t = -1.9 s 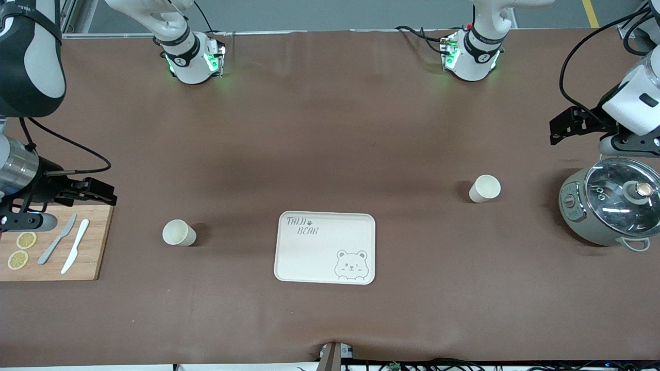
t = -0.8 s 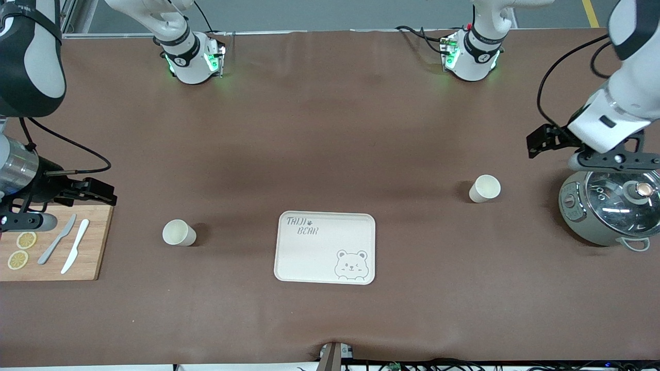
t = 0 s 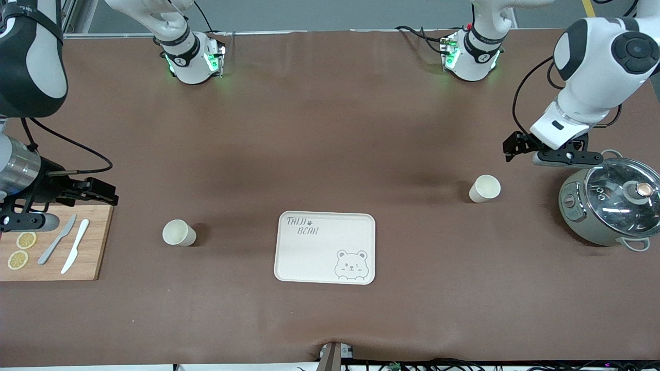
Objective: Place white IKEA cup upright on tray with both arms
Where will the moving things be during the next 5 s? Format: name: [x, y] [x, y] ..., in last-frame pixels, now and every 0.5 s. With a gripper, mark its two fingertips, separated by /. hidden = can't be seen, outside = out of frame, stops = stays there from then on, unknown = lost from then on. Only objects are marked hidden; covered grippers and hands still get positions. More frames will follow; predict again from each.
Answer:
white cup: [485, 189] [485, 189] [485, 189] [485, 189] [485, 189] [485, 189] [486, 190] [489, 193] [485, 198] [453, 197] [422, 197]
robot's left gripper: [509, 159]/[544, 162] [496, 167]/[528, 169] [486, 178]/[516, 182] [485, 184]/[514, 188] [487, 187]/[515, 191] [487, 190]/[515, 193] [493, 193]/[505, 194] [498, 194]/[500, 195] [502, 203]/[503, 204] [475, 200]/[477, 200] [433, 198]/[435, 198]
robot's right gripper: [77, 203]/[116, 202] [98, 221]/[135, 219] [121, 230]/[155, 228] [131, 232]/[164, 230] [139, 234]/[171, 232] [148, 239]/[179, 237] [160, 246]/[190, 244] [170, 248]/[199, 245] [173, 242]/[201, 240] [173, 237]/[201, 234] [175, 237]/[204, 234]

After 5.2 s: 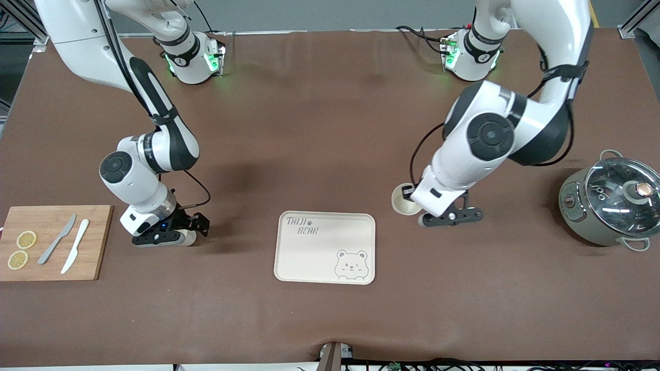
white cup: [407, 199] [378, 209] [354, 218] [349, 227] [347, 230] [346, 233] stops
robot's left gripper: [417, 200]/[419, 200] [388, 208]/[390, 208] [364, 214]/[366, 214] [359, 226]/[360, 225] [355, 231]/[357, 231] [355, 234]/[357, 234] [354, 236]/[356, 236] [349, 238]/[361, 236] [350, 231]/[372, 227] [356, 221]/[386, 215] [387, 210]/[422, 205]

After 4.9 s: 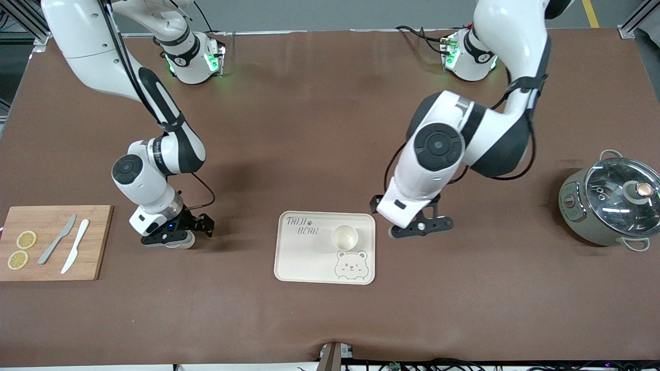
white cup: [181, 237] [181, 237] [181, 237] [181, 237] [181, 237] [181, 237] [181, 239] [181, 239] [181, 239] [183, 239] [196, 242]
robot's left gripper: [383, 211]/[418, 205] [458, 212]/[497, 210] [524, 211]/[564, 211] [521, 197]/[561, 197] [511, 173]/[549, 174] [514, 160]/[552, 163] [514, 155]/[552, 159] [529, 149]/[569, 153] [551, 135]/[595, 139] [555, 134]/[600, 138] [555, 134]/[601, 138]
robot's right gripper: [182, 238]/[209, 235] [179, 238]/[206, 234] [178, 236]/[205, 233] [180, 236]/[207, 232] [184, 237]/[205, 234] [191, 237]/[199, 236] [189, 238]/[190, 238] [187, 237]/[193, 236] [189, 237]/[190, 237] [189, 236]/[190, 236] [201, 240]/[202, 240]

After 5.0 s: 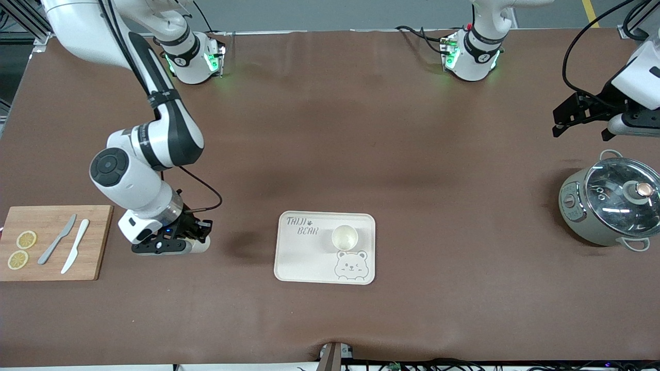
white cup: [196, 242] [211, 244] [226, 246] [237, 247] [238, 247] [241, 247] [253, 244] [270, 241] [287, 237] [295, 236] [297, 237]
robot's right gripper: [202, 240]/[203, 240] [217, 242]/[218, 242] [233, 244]/[234, 244] [244, 246]/[245, 246] [244, 246]/[245, 246] [249, 245]/[250, 245] [252, 247]/[252, 247] [277, 244]/[278, 244] [294, 243]/[295, 243] [304, 238]/[305, 238] [307, 239]/[308, 239]

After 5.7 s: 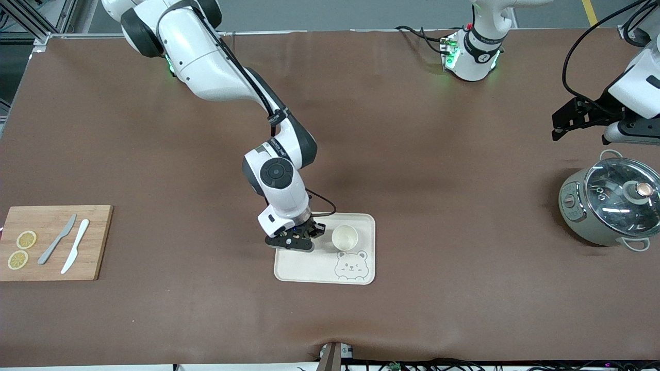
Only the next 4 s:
robot's left gripper: [555, 138]/[601, 141] [554, 139]/[600, 142] [554, 140]/[599, 143] [554, 140]/[600, 143] [549, 143]/[593, 146] [543, 145]/[587, 148] stops
robot's right gripper: [308, 238]/[309, 239] [300, 237]/[317, 239] [295, 237]/[323, 241] [293, 232]/[323, 235] [258, 221]/[291, 226] [155, 191]/[195, 194] [79, 195]/[120, 195] [42, 196]/[84, 196] [27, 197]/[71, 196]

